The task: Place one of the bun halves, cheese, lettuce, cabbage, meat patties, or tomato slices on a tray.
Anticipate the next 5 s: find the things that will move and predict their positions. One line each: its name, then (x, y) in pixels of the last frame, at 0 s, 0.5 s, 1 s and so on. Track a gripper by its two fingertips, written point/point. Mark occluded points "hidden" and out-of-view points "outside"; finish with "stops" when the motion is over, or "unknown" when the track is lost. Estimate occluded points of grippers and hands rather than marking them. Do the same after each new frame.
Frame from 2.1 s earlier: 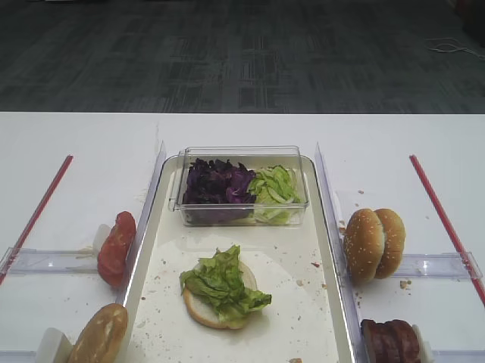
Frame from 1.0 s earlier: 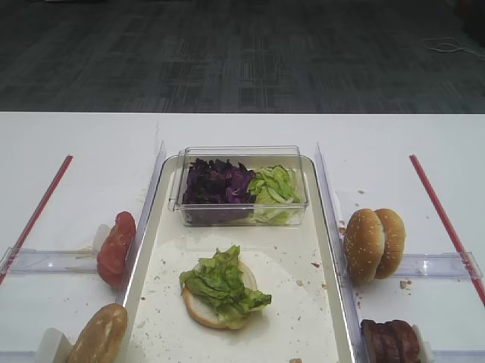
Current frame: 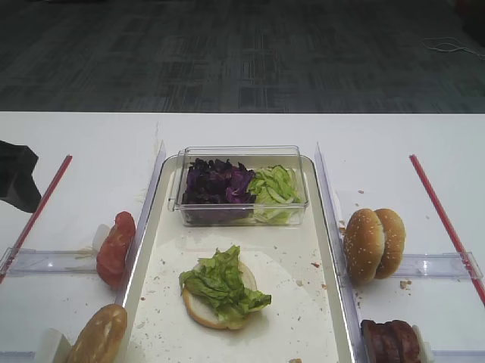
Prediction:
robot's left gripper: outside/(24, 202) (10, 226)/(49, 225) (16, 226)/(55, 224) (55, 231)/(93, 231) (95, 232)/(133, 235) (100, 237)/(136, 240) (114, 232)/(147, 235) (116, 244)/(149, 248) (122, 238)/(148, 241) (120, 238)/(141, 240) (119, 237)/(137, 240)

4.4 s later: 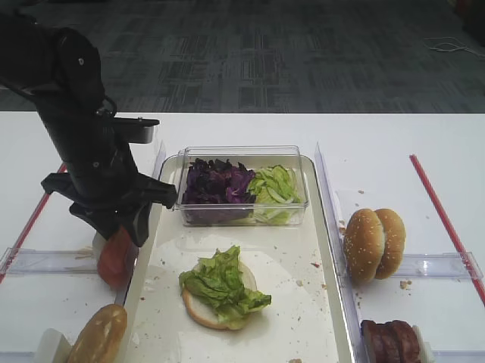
red tomato slices: (119, 244) (119, 244) (118, 244) (118, 244) (118, 244) (118, 244) (119, 233) (122, 218) (152, 221) (182, 221) (200, 233)
robot's left gripper: (120, 238)/(143, 240) (121, 238)/(140, 240) (120, 237)/(134, 239) (119, 237)/(128, 238) (122, 237)/(125, 238) (121, 238)/(124, 239) (120, 225)/(123, 225) (127, 209)/(129, 210) (150, 217)/(152, 217) (184, 211)/(186, 212) (223, 235)/(225, 235)

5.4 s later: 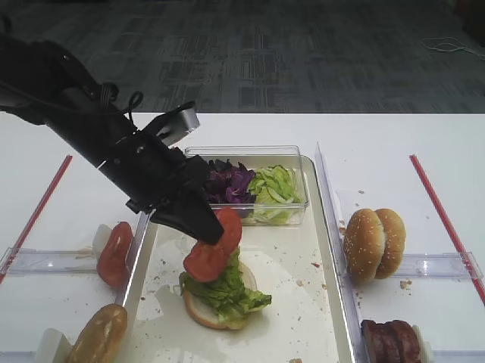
red tomato slices: (213, 246) (215, 271) (216, 271) (220, 276) (222, 279) (220, 280) (216, 281) stops
robot's left gripper: (219, 240)/(221, 240) (222, 264)/(223, 264) (221, 256)/(223, 255) (224, 270)/(226, 269) (224, 276)/(226, 275) (219, 280)/(232, 271) (217, 280)/(237, 266) (216, 280)/(237, 265) (207, 271)/(229, 258) (201, 243)/(227, 240) (147, 200)/(178, 209)

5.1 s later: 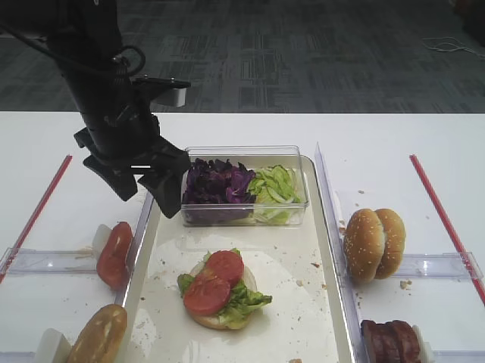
robot's left gripper: (140, 199)/(173, 210) (124, 195)/(160, 209) (58, 179)/(98, 190) outside/(40, 180) outside/(30, 173) outside outside outside outside stops

